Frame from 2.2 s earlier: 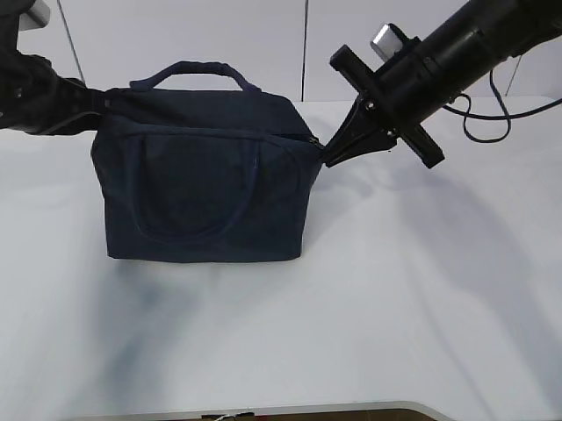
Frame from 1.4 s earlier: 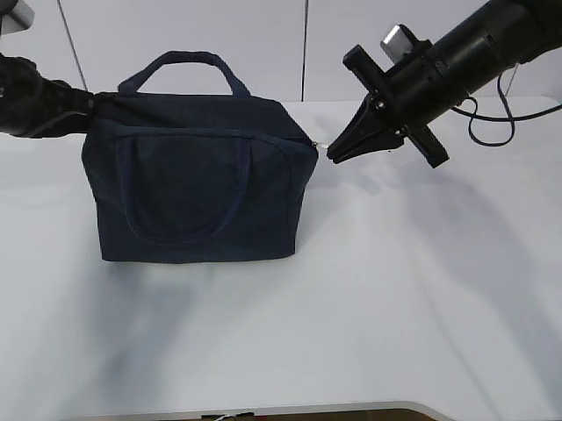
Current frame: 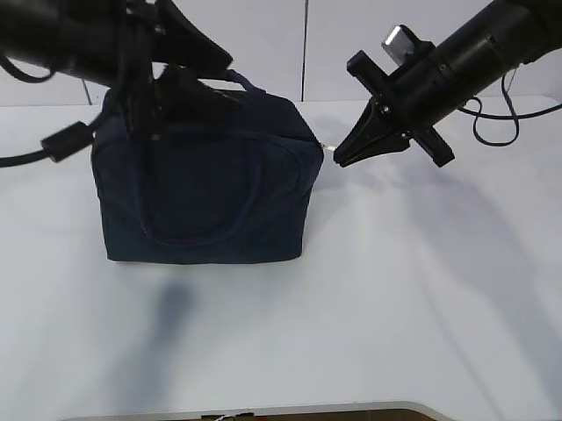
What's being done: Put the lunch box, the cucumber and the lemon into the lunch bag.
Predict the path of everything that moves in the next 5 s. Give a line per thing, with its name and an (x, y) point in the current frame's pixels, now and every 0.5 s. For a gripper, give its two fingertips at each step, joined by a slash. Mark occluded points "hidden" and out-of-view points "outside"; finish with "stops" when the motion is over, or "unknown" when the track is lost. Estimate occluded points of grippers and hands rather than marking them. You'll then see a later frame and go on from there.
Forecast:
robot's left gripper: (249, 73)/(256, 115) (309, 106)/(311, 147) (296, 151)/(295, 169) (273, 160)/(273, 160) (270, 154)/(267, 171) (290, 139)/(283, 175) (295, 111)/(289, 149) (297, 133)/(291, 169) (283, 151)/(283, 154) (280, 149)/(279, 151) (268, 140)/(267, 142)

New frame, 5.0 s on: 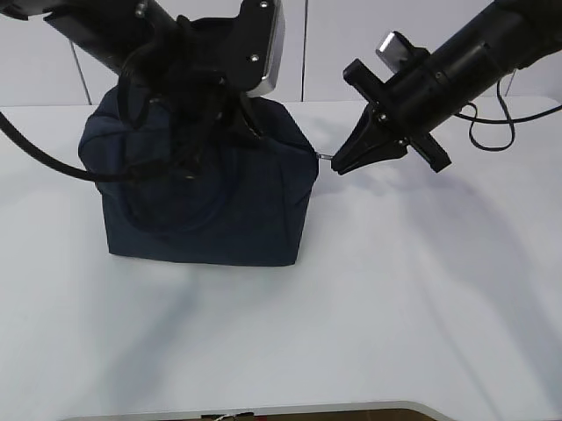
robot's left gripper: (268, 140)/(267, 142) (259, 132)/(259, 134) (258, 131)/(258, 133) (258, 131)/(257, 133) (257, 129)/(256, 131) (260, 130)/(260, 132) (264, 131)/(264, 134) (265, 127)/(264, 146) (229, 100)/(233, 139) (110, 76)/(118, 117) (5, 38)/(36, 68)
robot's right gripper: (372, 152)/(372, 152) (367, 169)/(367, 169) (364, 186)/(364, 187) (361, 185)/(361, 185) (345, 158)/(361, 176) (390, 168)/(409, 169) (341, 172)/(351, 161) (357, 171)/(365, 156) (380, 147)/(387, 129) (395, 63)/(406, 43) (408, 14)/outside

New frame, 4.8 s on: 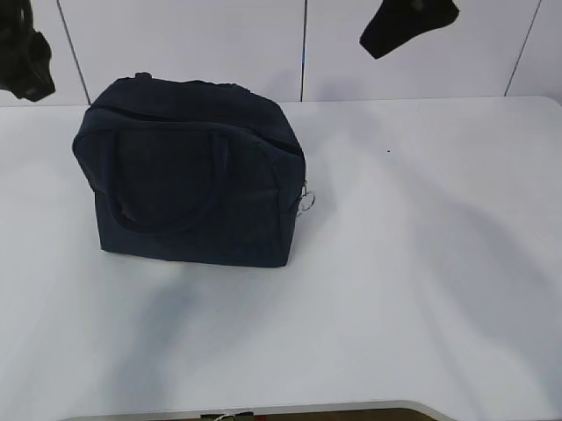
robot's left gripper: (36, 55)/(61, 91) outside outside outside stops
robot's right gripper: (403, 31)/(419, 12) outside outside outside outside outside outside outside outside stops

